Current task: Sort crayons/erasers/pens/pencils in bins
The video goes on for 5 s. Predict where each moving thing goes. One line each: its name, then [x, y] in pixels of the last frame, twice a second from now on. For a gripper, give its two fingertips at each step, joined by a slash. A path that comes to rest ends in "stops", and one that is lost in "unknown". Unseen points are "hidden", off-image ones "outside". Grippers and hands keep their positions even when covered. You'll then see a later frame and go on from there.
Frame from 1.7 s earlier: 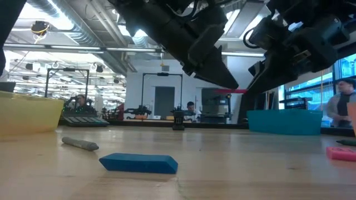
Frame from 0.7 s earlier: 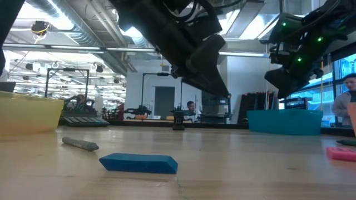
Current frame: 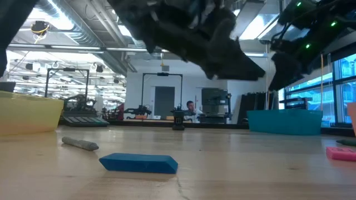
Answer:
dark green crayon: [347, 143] [347, 143] [347, 143] [347, 143] [348, 144] [348, 144] hidden [351, 142] hidden hidden [320, 138]
robot's left gripper: [259, 78]/[264, 74] [325, 97]/[330, 95] [342, 121]/[348, 122] outside [353, 143]/outside [346, 142]/[355, 142] outside outside [341, 138]/outside [322, 141]/[340, 146] [297, 153]/[301, 153]
robot's right gripper: [269, 90]/[274, 89] [271, 68]/[275, 70] [273, 69]/[277, 71] [272, 68]/[276, 71] [273, 69]/[277, 72] stops

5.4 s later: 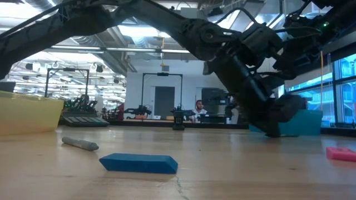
dark green crayon: [284, 136] [243, 121] [228, 96] [219, 69] [224, 46] [224, 38] [223, 39] [222, 40] [240, 61] [261, 87] hidden
robot's left gripper: [270, 145]/[271, 145] [237, 125]/[238, 125] [221, 89]/[222, 89] [212, 74]/[212, 74] [222, 47]/[223, 47] [224, 38]/[224, 38] [225, 36]/[226, 36] [223, 41]/[226, 38] [210, 52]/[216, 48] [211, 75]/[218, 71] [211, 81]/[217, 77]
robot's right gripper: [274, 68]/[278, 71] [277, 61]/[281, 65] [275, 60]/[278, 65] [254, 57]/[254, 66] [240, 41]/[236, 53] [232, 22]/[225, 36] [222, 31]/[219, 37] [221, 35]/[220, 37] [234, 51]/[234, 52] [266, 88]/[267, 89] [272, 93]/[273, 93]

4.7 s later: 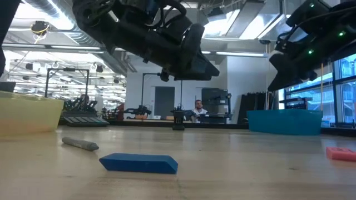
gray crayon: [80, 144] [80, 144] [80, 144] [80, 144] [80, 144] [80, 144] [80, 144] [80, 143] [105, 142] [144, 117] [182, 92]
robot's left gripper: [212, 77]/[219, 74] [210, 81]/[217, 78] [210, 89]/[217, 86] [204, 84]/[211, 82] [208, 82]/[209, 74] [110, 126]/[88, 123] [85, 133]/[61, 133] [64, 147]/[44, 150] [87, 148]/[83, 150] [162, 124]/[163, 124] [196, 98]/[197, 98]
robot's right gripper: [268, 90]/[270, 90] [275, 96]/[276, 96] [279, 101]/[284, 100] [260, 85]/[266, 86] [254, 62]/[248, 70] [241, 65]/[235, 72] [241, 68]/[235, 75] [241, 68]/[235, 75] [240, 66]/[234, 73] [241, 64]/[234, 72] [243, 62]/[235, 72]

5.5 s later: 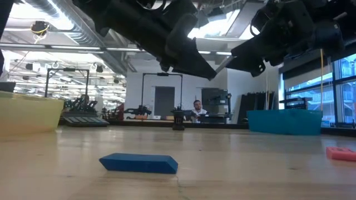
gray crayon: [221, 67] [224, 73] [228, 79] hidden hidden hidden hidden hidden hidden hidden hidden
pink eraser: [342, 154] [342, 154] [342, 154] [342, 154] [342, 154] [342, 154] [342, 154] [341, 154] [340, 154] [333, 153] [317, 150]
robot's left gripper: [215, 76]/[215, 76] [214, 76]/[215, 76] [207, 83]/[212, 82] [203, 87]/[208, 86] [205, 85]/[211, 83] [215, 88]/[221, 86] [178, 82]/[173, 74] [198, 100]/[194, 100] [207, 96]/[209, 96] stops
robot's right gripper: [230, 53]/[223, 65] [226, 59]/[225, 60] [232, 69]/[232, 70] [264, 87]/[266, 86] [274, 94]/[277, 93] [257, 90]/[264, 89] [246, 62]/[241, 70] [345, 94]/[298, 104] outside/[308, 145] [332, 165]/[313, 163] [277, 121]/[276, 121]

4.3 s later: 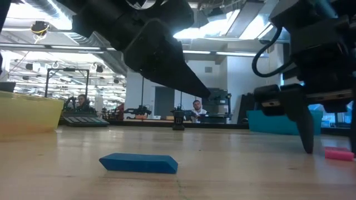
pink eraser: [339, 154] [324, 151] [314, 149] [314, 149] [306, 135] [292, 112] hidden hidden hidden hidden hidden
robot's left gripper: [207, 95]/[209, 96] [208, 94]/[210, 95] [207, 93]/[210, 95] [208, 97]/[211, 98] [207, 96]/[211, 97] [207, 96]/[211, 97] [225, 70]/[231, 67] [225, 70]/[230, 68] [221, 78]/[226, 77] [221, 78]/[225, 78] [229, 66]/[234, 63]
robot's right gripper: outside/[313, 167] [293, 140]/[288, 139] [285, 113]/[281, 113] [334, 157]/[300, 153] [309, 158]/[297, 155] [288, 118]/[283, 116] [305, 91]/[300, 91] outside outside outside [350, 54]/[330, 62]

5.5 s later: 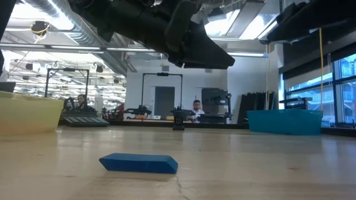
blue eraser: [139, 163] [139, 163] [139, 163] [139, 163] [139, 163] [139, 163] [139, 163] [139, 163] [141, 161] [143, 151] [142, 151]
robot's left gripper: [229, 66]/[233, 63] [226, 61]/[233, 58] [215, 63]/[221, 62] [192, 71]/[197, 72] [168, 57]/[173, 56] [126, 76]/[128, 72] [124, 85]/[117, 78] [137, 117]/[124, 114] [179, 141]/[166, 144] [151, 167]/[139, 177] [139, 177]/[135, 182]
robot's right gripper: [280, 33]/[267, 40] [251, 69]/[244, 70] [227, 47]/[222, 47] [273, 79]/[266, 76] [211, 25]/[206, 30] [282, 73]/[270, 75] [221, 8]/[214, 22] [285, 74]/[270, 78] [262, 24]/[245, 40] [324, 61]/[300, 72] [261, 18]/[245, 35]

